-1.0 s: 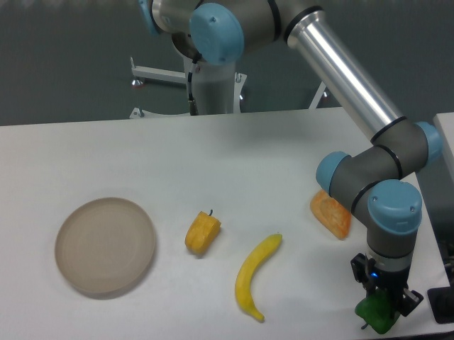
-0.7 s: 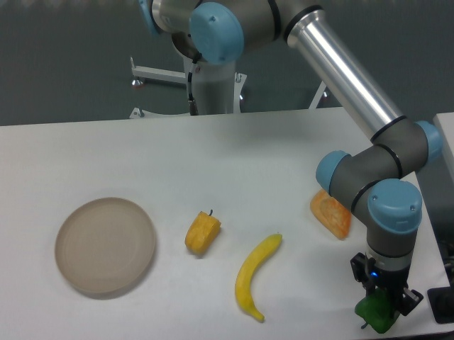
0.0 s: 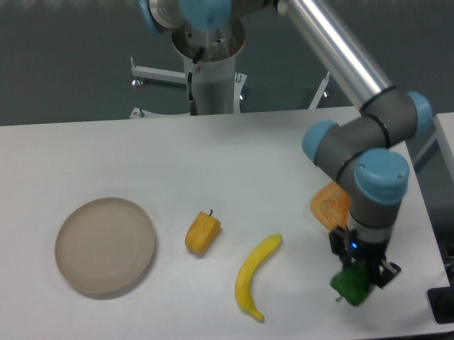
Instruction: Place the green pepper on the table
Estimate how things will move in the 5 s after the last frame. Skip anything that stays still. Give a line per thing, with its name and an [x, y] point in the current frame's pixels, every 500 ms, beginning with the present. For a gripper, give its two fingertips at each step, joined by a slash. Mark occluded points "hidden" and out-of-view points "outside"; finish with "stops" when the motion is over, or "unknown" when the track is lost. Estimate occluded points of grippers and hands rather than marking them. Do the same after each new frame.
green bell pepper: [352, 285] [304, 229] [268, 190] [249, 177] [236, 174] [235, 175] [235, 176] [236, 177] [239, 178] stops
gripper: [363, 283]/[351, 274] [314, 227]/[303, 219] [276, 188]/[266, 181] [256, 174]/[246, 167] [243, 173]/[235, 165] [243, 175]/[236, 166] [243, 175]/[235, 167] [245, 176]/[236, 167] [255, 181]/[234, 158] [288, 185]/[262, 160] [328, 207]/[297, 182]

